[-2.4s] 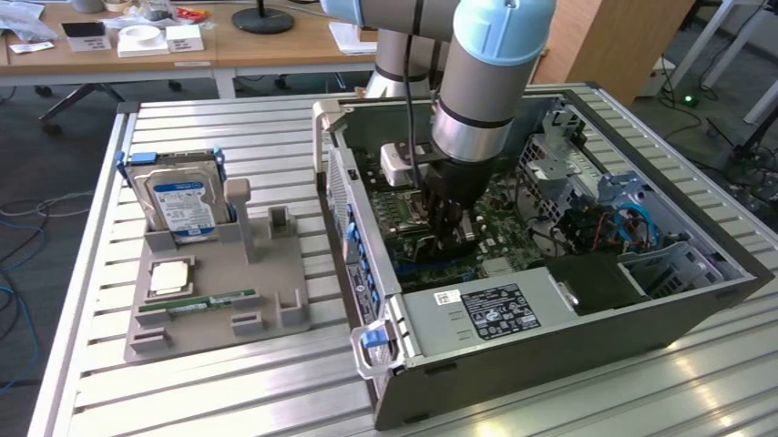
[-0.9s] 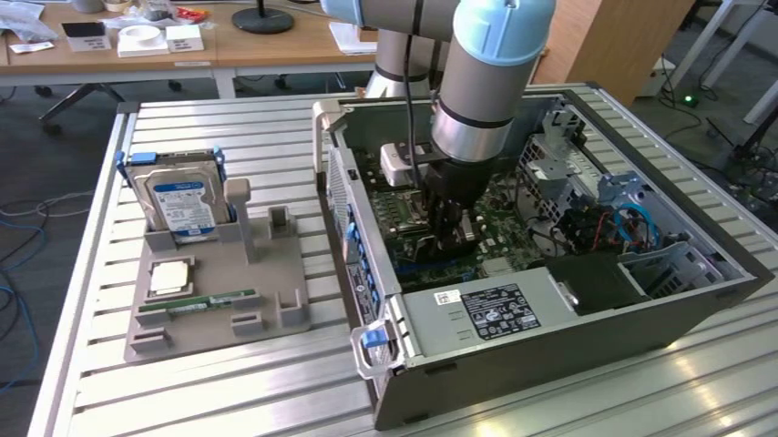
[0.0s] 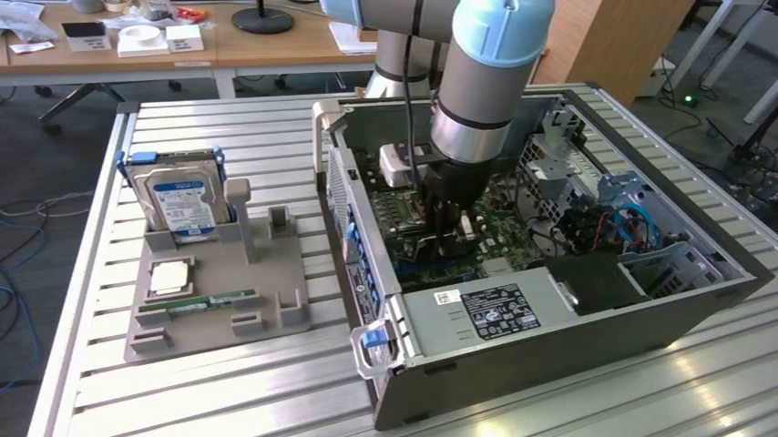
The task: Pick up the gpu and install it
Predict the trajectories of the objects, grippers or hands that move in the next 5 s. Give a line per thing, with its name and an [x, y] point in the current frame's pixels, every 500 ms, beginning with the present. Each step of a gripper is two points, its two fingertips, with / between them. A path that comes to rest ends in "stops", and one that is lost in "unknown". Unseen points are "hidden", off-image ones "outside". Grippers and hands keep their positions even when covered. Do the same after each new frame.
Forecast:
robot gripper: [447, 252]/[436, 234] [451, 257]/[432, 230] [454, 258]/[429, 225] [455, 254]/[429, 221] [456, 249]/[430, 215] [459, 240]/[433, 206] [461, 231]/[435, 197] [463, 222]/[438, 188] [465, 218]/[439, 184] stops

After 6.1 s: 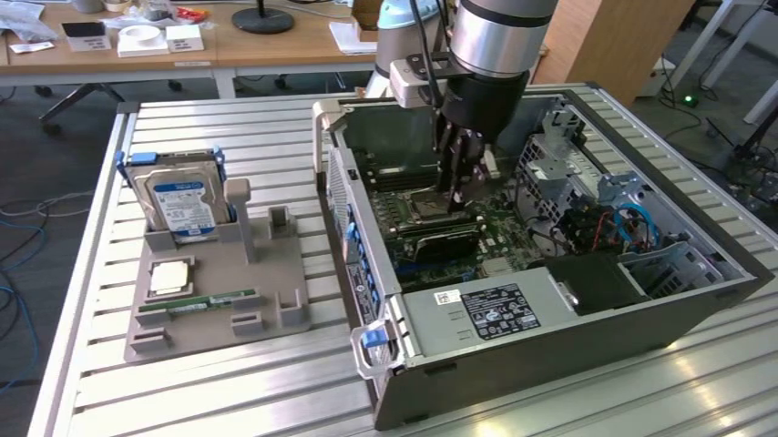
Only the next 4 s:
robot gripper: [457, 210]/[444, 191] [455, 208]/[445, 193] [454, 207]/[446, 195] [452, 205]/[448, 198] [450, 206]/[448, 201] [449, 211]/[446, 206] [447, 217]/[445, 212] [446, 222]/[443, 217] [444, 226]/[442, 221]

